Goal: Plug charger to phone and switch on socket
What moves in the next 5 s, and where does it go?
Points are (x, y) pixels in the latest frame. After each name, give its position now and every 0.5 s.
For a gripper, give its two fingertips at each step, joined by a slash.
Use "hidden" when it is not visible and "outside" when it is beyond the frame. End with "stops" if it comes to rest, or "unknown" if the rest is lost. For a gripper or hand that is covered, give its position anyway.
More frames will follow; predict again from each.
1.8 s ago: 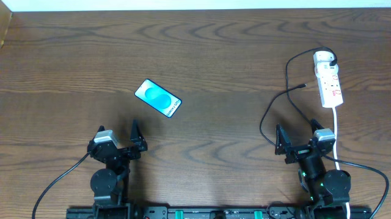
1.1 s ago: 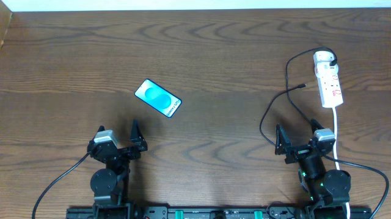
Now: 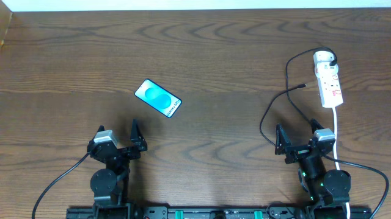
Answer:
robot's left gripper: (103, 126)/(134, 121) (97, 123)/(129, 117) (92, 107)/(125, 99) (88, 86)/(123, 76) (124, 69)/(156, 64) (124, 68)/(154, 54) (130, 68)/(156, 49) (138, 81)/(160, 62) (140, 95)/(161, 77) (144, 104)/(162, 85) (146, 107)/(162, 87)

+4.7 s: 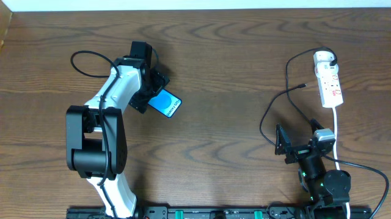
blue-screen Galaxy phone: (158, 98) (158, 98) (158, 98) (158, 98) (158, 99) (157, 100) (156, 101) (157, 103) (158, 107) (162, 106) (179, 104)
robot's left gripper: (145, 106)/(162, 86) (147, 107)/(163, 87) (147, 107)/(162, 87) (148, 107)/(164, 87) (148, 108)/(163, 90) (148, 109)/(163, 92) (150, 108)/(163, 94) (150, 109)/(163, 95) (150, 114)/(164, 101) (152, 109)/(168, 96) (175, 108)/(190, 95)

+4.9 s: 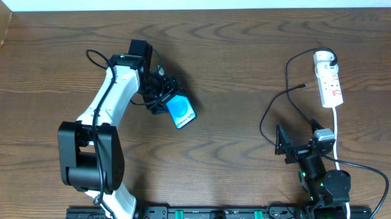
blue-screen Galaxy phone: (177, 105) (187, 97) (196, 88) (203, 81) stops
robot's left gripper: (170, 108)/(185, 96) (191, 104)/(202, 91) (198, 94)/(206, 78) (200, 89)/(206, 69) stops
robot's right gripper: (280, 126)/(311, 120) (280, 126)/(311, 120) (280, 126)/(311, 120) (280, 126)/(311, 120) (280, 126)/(311, 120) (280, 126)/(311, 120) (280, 126)/(311, 120) (280, 126)/(311, 120) (280, 126)/(311, 120) (279, 126)/(311, 120) (278, 125)/(293, 125)

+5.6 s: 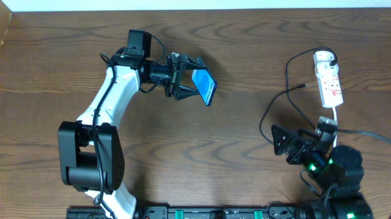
blue-screen Galaxy phone: (204, 82) (204, 82) (204, 82) (204, 82) (203, 81) (203, 81) (205, 81) (225, 82) (240, 83) (236, 96) (231, 99)
robot's left gripper: (201, 89)/(207, 69) (201, 89)/(207, 69) (200, 89)/(206, 69) (200, 89)/(206, 69) (200, 89)/(206, 69) (199, 89)/(205, 68) (199, 89)/(205, 68) (190, 78)/(196, 53) (143, 114)/(168, 100) (143, 128)/(162, 115) (175, 116)/(179, 98)
robot's right gripper: (274, 127)/(298, 130) (267, 109)/(291, 112) (228, 118)/(253, 109) (200, 93)/(223, 89) (196, 87)/(207, 86) (204, 83)/(204, 83) (204, 84)/(204, 84) (230, 82)/(230, 82) (242, 83)/(242, 83) (241, 98)/(241, 98) (236, 101)/(236, 101)

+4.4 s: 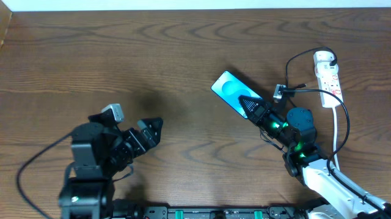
blue-screen Galaxy phone: (237, 96) (233, 97) (224, 104) (225, 105) (217, 110) (212, 112) (209, 113) (208, 113) (195, 109) (180, 102) (193, 98)
robot's left gripper: (137, 130)/(160, 120) (168, 119)/(172, 101) (197, 116)/(200, 98) (206, 108)/(206, 93) (210, 109)/(210, 99) (208, 108)/(209, 102) (206, 105)/(206, 101) (205, 103)/(205, 102) (200, 104)/(200, 103) (171, 94)/(171, 93) (191, 92)/(191, 91)
robot's right gripper: (242, 98)/(242, 98) (238, 100)/(238, 100) (229, 106)/(229, 106) (228, 108)/(228, 108) (221, 111)/(221, 111) (217, 115)/(217, 115) (215, 116)/(215, 116) (214, 116)/(214, 116) (211, 119)/(211, 123) (218, 113)/(223, 116) (243, 107)/(255, 112)

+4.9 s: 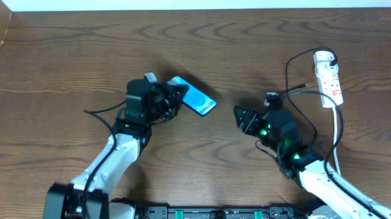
blue-screen Galaxy phone: (191, 96) (200, 108) (202, 111) (202, 111) (202, 111) (202, 112) (204, 107) (208, 100) (214, 92) (221, 83) (221, 83)
black charger cable: (292, 101) (292, 101) (292, 101) (292, 101) (294, 102) (298, 106) (302, 109) (299, 113) (291, 116) (283, 120) (283, 119)
robot's left gripper: (187, 87)/(187, 86) (200, 101)/(200, 100) (201, 102)/(201, 101) (201, 102)/(201, 101) (201, 102)/(201, 101) (201, 102)/(202, 101) (205, 96)/(206, 96) (210, 74)/(210, 74) (223, 76)/(223, 76) (223, 72)/(223, 71) (223, 72)/(223, 71)
robot's right gripper: (235, 108)/(246, 112) (285, 92)/(297, 100) (298, 89)/(307, 97) (294, 86)/(302, 93) (296, 87)/(296, 87) (294, 93)/(294, 93) (296, 88)/(296, 88) (272, 128)/(272, 128) (247, 133)/(247, 133) (238, 129)/(238, 129) (237, 123)/(237, 123)

